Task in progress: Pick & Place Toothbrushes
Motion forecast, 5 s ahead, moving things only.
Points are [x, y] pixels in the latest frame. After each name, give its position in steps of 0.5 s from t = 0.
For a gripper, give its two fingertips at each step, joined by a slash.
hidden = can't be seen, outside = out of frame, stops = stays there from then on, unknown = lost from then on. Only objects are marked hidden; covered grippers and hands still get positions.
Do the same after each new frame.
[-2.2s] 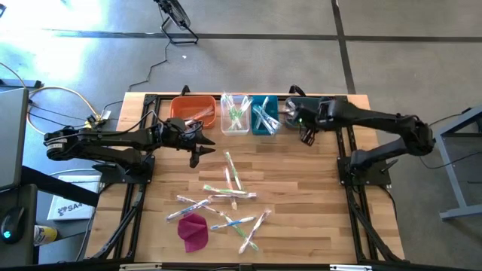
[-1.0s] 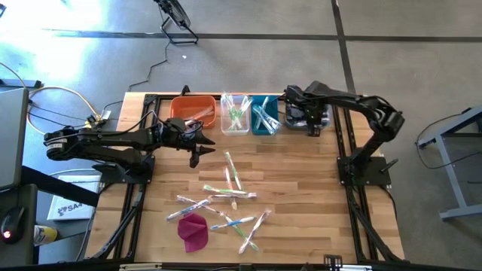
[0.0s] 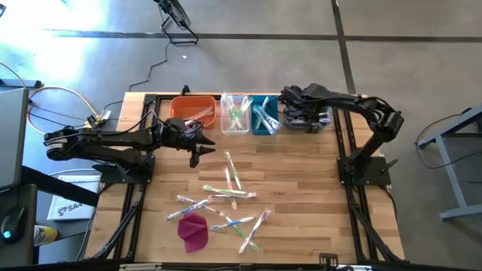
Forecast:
robot's right gripper: [314, 116]/[315, 113] [305, 121]/[305, 121] [289, 134]/[289, 134] [271, 145]/[271, 145] [267, 151]/[267, 151] [257, 161]/[257, 161] [251, 163]/[251, 163] [243, 166]/[243, 166] [234, 170]/[234, 170] [234, 176]/[234, 176] [234, 176]/[238, 171]

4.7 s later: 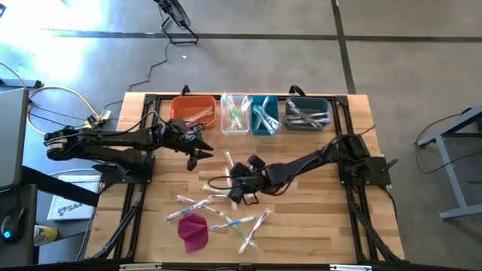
green wrapped toothbrush: [234, 171] [234, 171] [234, 171] [234, 171] [234, 171] [234, 171] [242, 167] [251, 164] [267, 161] [275, 170] [264, 172]
robot's right gripper: [234, 177]/[235, 175] [234, 179]/[238, 174] [234, 180]/[238, 175] [236, 182]/[240, 178] [239, 180]/[242, 176] [244, 178]/[245, 178] [248, 176]/[249, 176] [258, 170]/[258, 169] [277, 168]/[277, 168] [283, 178]/[284, 177] [271, 180]/[272, 179]

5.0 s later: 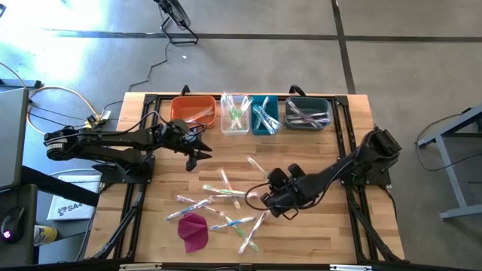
green wrapped toothbrush: [264, 172] [257, 166] [255, 161] [255, 163] [251, 167] [247, 163] [246, 160] [245, 158] [244, 156] [241, 154] [236, 147]
robot's right gripper: [271, 180]/[272, 179] [265, 174]/[266, 173] [264, 170]/[264, 169] [264, 171]/[264, 170] [258, 174]/[259, 173] [255, 169]/[255, 168] [255, 163]/[255, 162] [254, 164]/[255, 163] [254, 163]/[254, 163] [253, 163]/[253, 162] [245, 154]/[246, 153]

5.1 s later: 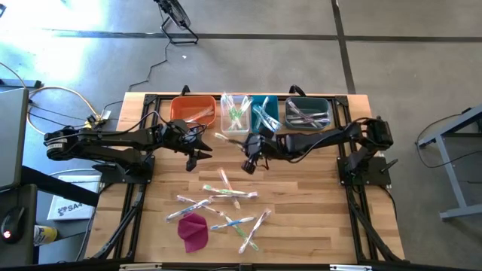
green wrapped toothbrush: [233, 143] [225, 116] [222, 111] [227, 112] [231, 110] stops
robot's right gripper: [243, 150]/[243, 149] [232, 125]/[232, 125] [228, 119]/[228, 119] [233, 115]/[233, 115] [236, 114]/[237, 114] [235, 116]/[236, 116] [236, 116]/[236, 115] [237, 116]/[237, 115] [237, 116]/[239, 115] [234, 115]/[239, 112] [233, 119]/[237, 116]

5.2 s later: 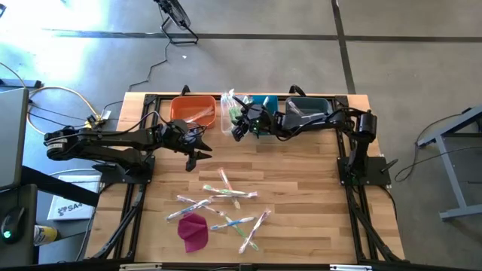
robot's right gripper: [233, 121]/[236, 118] [233, 122]/[236, 120] [230, 131]/[233, 128] [227, 145]/[229, 141] [226, 150]/[228, 146] stops

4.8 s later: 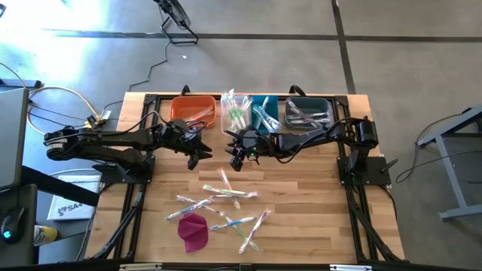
robot's left gripper: [212, 151]/[213, 156] [214, 149]/[214, 154] [213, 149]/[214, 154] [215, 147]/[215, 153] [214, 144]/[215, 149] [213, 145]/[214, 150] [213, 145]/[214, 150] [215, 147]/[215, 152] [220, 149]/[219, 155] [233, 148]/[232, 154] [234, 149]/[233, 156]
robot's right gripper: [226, 150]/[228, 146] [227, 150]/[229, 146] [239, 149]/[242, 144] [236, 142]/[238, 137] [235, 138]/[238, 134] [260, 139]/[261, 134] [282, 138]/[283, 133] stops

